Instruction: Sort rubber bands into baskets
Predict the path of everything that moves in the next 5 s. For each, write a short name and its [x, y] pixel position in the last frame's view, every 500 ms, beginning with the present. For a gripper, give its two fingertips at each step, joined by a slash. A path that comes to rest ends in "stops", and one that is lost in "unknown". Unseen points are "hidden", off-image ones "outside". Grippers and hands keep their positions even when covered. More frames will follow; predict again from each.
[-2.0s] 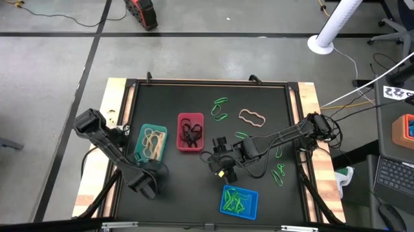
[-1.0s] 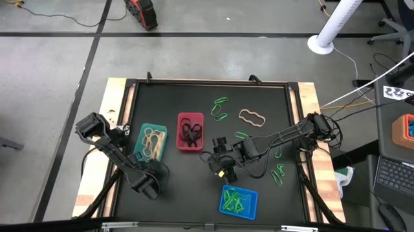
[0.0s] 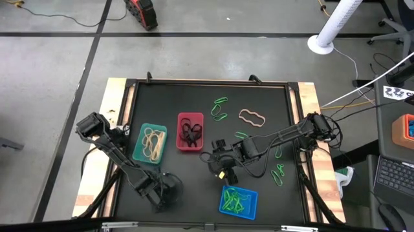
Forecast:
left gripper: [163, 190]/[154, 195] [170, 187]/[160, 193] [177, 184]/[167, 191] [176, 183]/[166, 190] [175, 182]/[165, 189] [174, 183]/[167, 188] [174, 183]/[168, 187] [173, 184]/[169, 186] [171, 184]/[169, 185] [173, 184]/[171, 185] [182, 183]/[180, 185]

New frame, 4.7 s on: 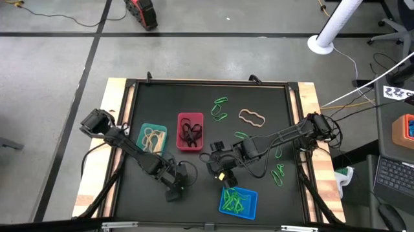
green rubber band: hidden hidden [199, 183] [187, 184] [187, 184] [187, 184] hidden [187, 184] hidden hidden hidden
left gripper: [173, 184]/[171, 185] [188, 183]/[186, 184] [200, 182]/[198, 184] [201, 181]/[199, 184] [202, 182]/[198, 187] [201, 184]/[195, 191] [194, 182]/[185, 188] [191, 180]/[183, 186] [189, 180]/[183, 184] [188, 182]/[186, 183] [196, 185]/[195, 186]
right gripper: [211, 170]/[215, 178] [207, 177]/[211, 185] [204, 182]/[208, 191] [201, 184]/[204, 191] [204, 188]/[205, 190] [216, 196]/[217, 198] [228, 200]/[231, 204] [227, 199]/[231, 206] [227, 199]/[231, 206] [227, 199]/[231, 206] [223, 198]/[227, 206]

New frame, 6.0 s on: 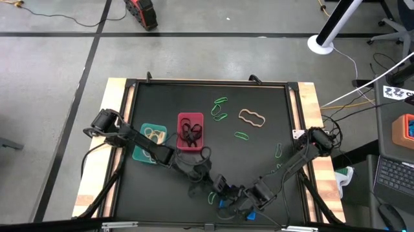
green rubber band: [212, 197] [211, 198] [210, 200] [217, 198] [229, 198] [233, 198] stops
left gripper: [214, 191]/[213, 193] [214, 192]/[212, 193] [213, 192]/[212, 194] [215, 190]/[212, 193] [215, 188]/[212, 194] [215, 187]/[212, 193] [215, 185]/[211, 193] [215, 184]/[211, 192] [216, 182]/[213, 190] stops
right gripper: [215, 197]/[219, 206] [213, 197]/[216, 202] [212, 197]/[213, 199] [219, 195]/[220, 198] [230, 195]/[233, 200] [234, 175]/[237, 181] [236, 150]/[238, 157] [239, 128]/[240, 137] [244, 122]/[245, 130] [250, 115]/[249, 124] [251, 116]/[251, 122]

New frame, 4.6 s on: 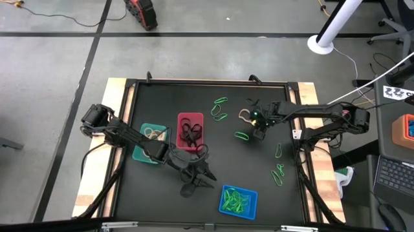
large beige rubber band: [252, 118] [252, 118] [251, 118] [245, 119] [232, 133] [228, 143] [226, 148] [224, 152] [223, 153] [198, 150] [174, 142]
left gripper: [217, 180]/[214, 188] [217, 180]/[214, 188] [217, 179]/[215, 186] [219, 169]/[217, 178] [222, 151]/[221, 160] [223, 144]/[222, 152] [222, 144]/[222, 150] [221, 146]/[221, 148] [220, 147]/[220, 149] [201, 143]/[200, 145] [173, 134]/[173, 136]
right gripper: [251, 114]/[250, 123] [251, 116]/[251, 122] [251, 118]/[251, 120] [244, 118]/[244, 121] [231, 133]/[231, 135] [226, 145]/[227, 147] [224, 148]/[225, 150] [223, 149]/[223, 151] [221, 147]/[223, 154] [223, 142]/[223, 150] [231, 138]/[232, 147]

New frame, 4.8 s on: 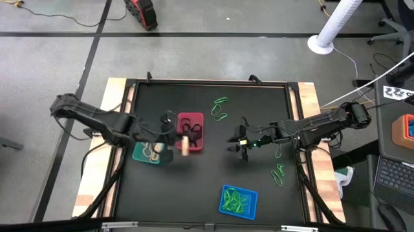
large beige rubber band: [185, 146] [157, 137] [157, 140] [157, 143] stops
green rubber band: hidden [241, 135] [241, 135] [241, 135] [241, 135] [241, 135] [241, 135] [240, 137] [233, 146] [230, 172] [234, 192]
left gripper: [186, 137]/[185, 139] [155, 131]/[154, 133] [155, 133]/[153, 135] [155, 134]/[152, 137] [156, 135]/[151, 139] [157, 135]/[150, 141] [157, 135]/[150, 142] [157, 135]/[150, 142] [157, 135]/[150, 142] [158, 135]/[151, 142] [163, 135]/[157, 142]
right gripper: [226, 140]/[226, 149] [239, 134]/[240, 143] [241, 132]/[242, 141] [242, 130]/[243, 138] [241, 130]/[241, 138] [240, 130]/[240, 138] [240, 133]/[240, 136] [239, 134]/[239, 136] [232, 142]/[233, 144] [230, 169]/[231, 171] [234, 189]/[235, 191]

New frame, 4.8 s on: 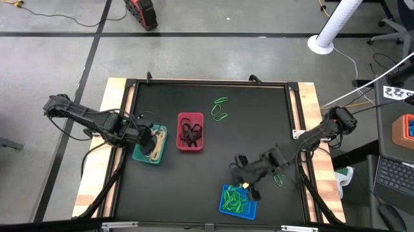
green rubber band: [234, 189] [234, 195] [234, 198] stops
green rubber band: [221, 117] [221, 117] [221, 117] [221, 117] [221, 117] [221, 117] [221, 117] [221, 117] hidden [235, 139] [234, 170]
left gripper: [158, 135]/[151, 142] [169, 135]/[165, 143] [189, 131]/[187, 140] [214, 121]/[211, 131] [223, 114]/[219, 123] [222, 113]/[218, 122] [220, 114]/[218, 121] [220, 116]/[218, 119] [223, 118]/[221, 120] [232, 134]/[230, 136] [233, 169]/[231, 171]
right gripper: [234, 186]/[235, 188] [234, 192]/[235, 194] [232, 193]/[235, 198] [234, 188]/[239, 196] [239, 181]/[245, 189] [242, 173]/[250, 181] [243, 169]/[252, 179] [243, 168]/[252, 179] [244, 167]/[252, 178] [246, 165]/[251, 176] [250, 162]/[254, 172]

